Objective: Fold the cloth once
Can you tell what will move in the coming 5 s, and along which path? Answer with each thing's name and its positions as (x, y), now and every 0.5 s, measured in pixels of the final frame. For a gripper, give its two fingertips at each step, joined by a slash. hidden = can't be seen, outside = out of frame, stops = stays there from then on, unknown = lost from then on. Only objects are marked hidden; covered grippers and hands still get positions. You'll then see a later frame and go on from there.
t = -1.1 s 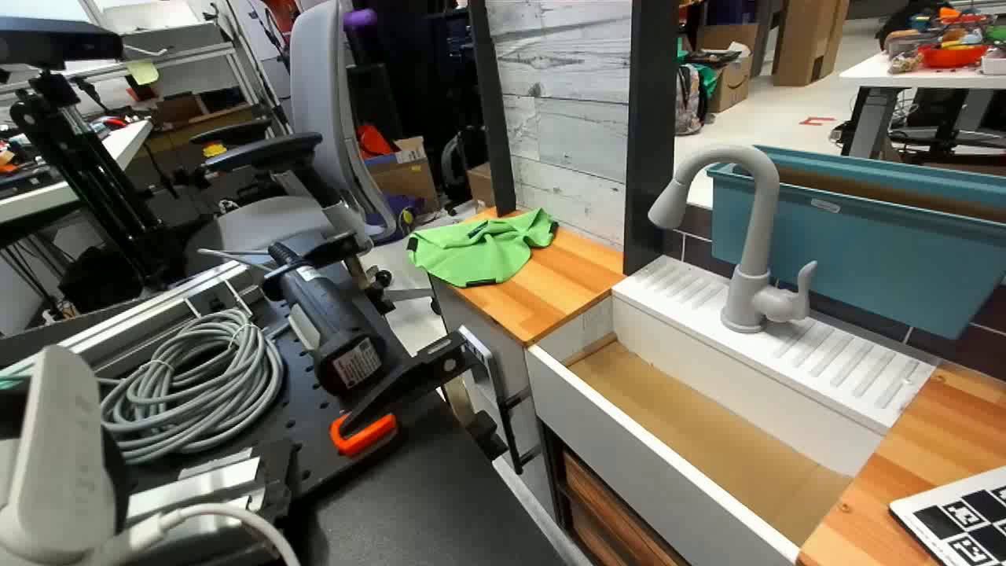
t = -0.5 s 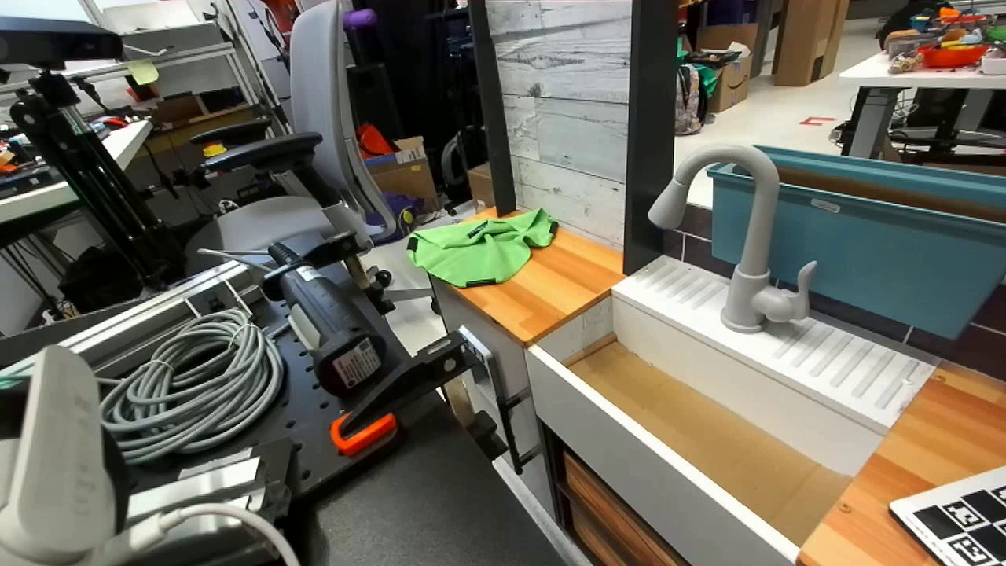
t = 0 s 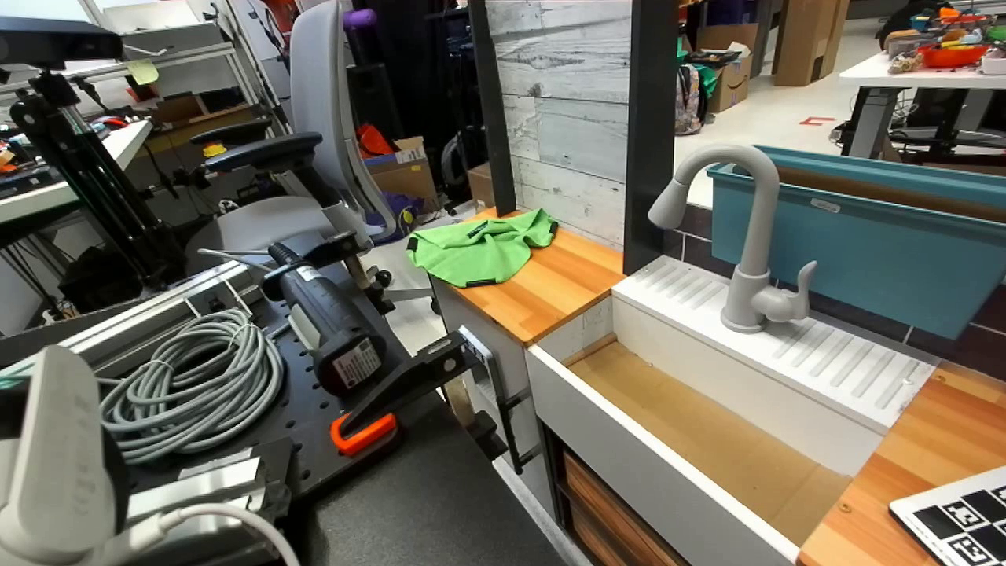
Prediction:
gripper: outside outside outside outside (433, 117)/(412, 106) (473, 210)/(456, 184) (487, 267)/(474, 237) (495, 285)/(484, 255) (496, 286)/(483, 256) (504, 292)/(493, 262) (511, 294)/(505, 278)

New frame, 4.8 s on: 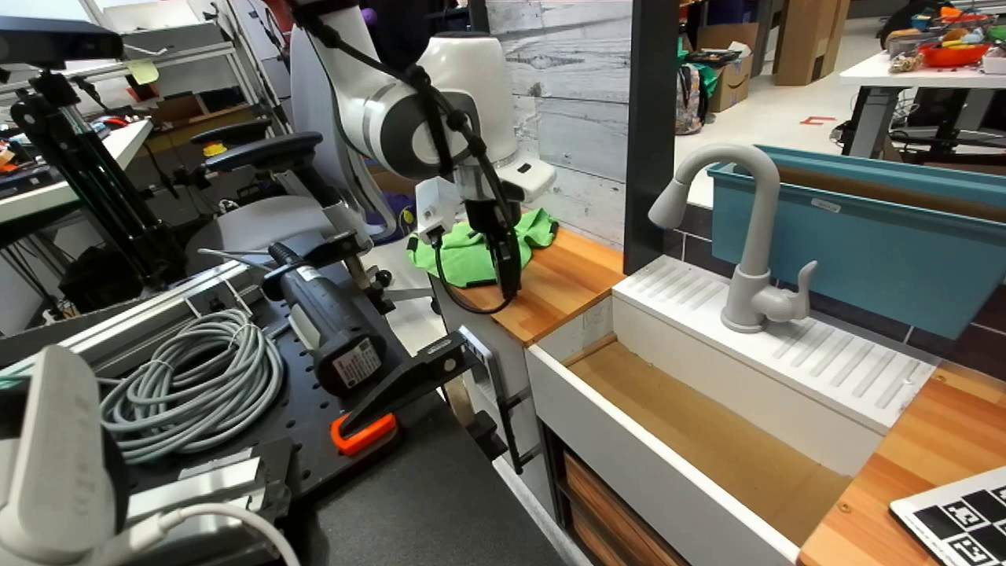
green cloth: (481, 248) (484, 253) (484, 253) (483, 249) (484, 239) (484, 227) (484, 230) (483, 236) stops
gripper: (510, 298)/(502, 276) (510, 287)/(508, 283) (516, 279)/(515, 275) (523, 239)/(521, 236) (504, 208)/(503, 205) (497, 183)/(495, 180) (501, 196)/(499, 194) (500, 214)/(499, 212) (504, 226)/(496, 214) (505, 216)/(487, 194) (494, 186)/(474, 164)

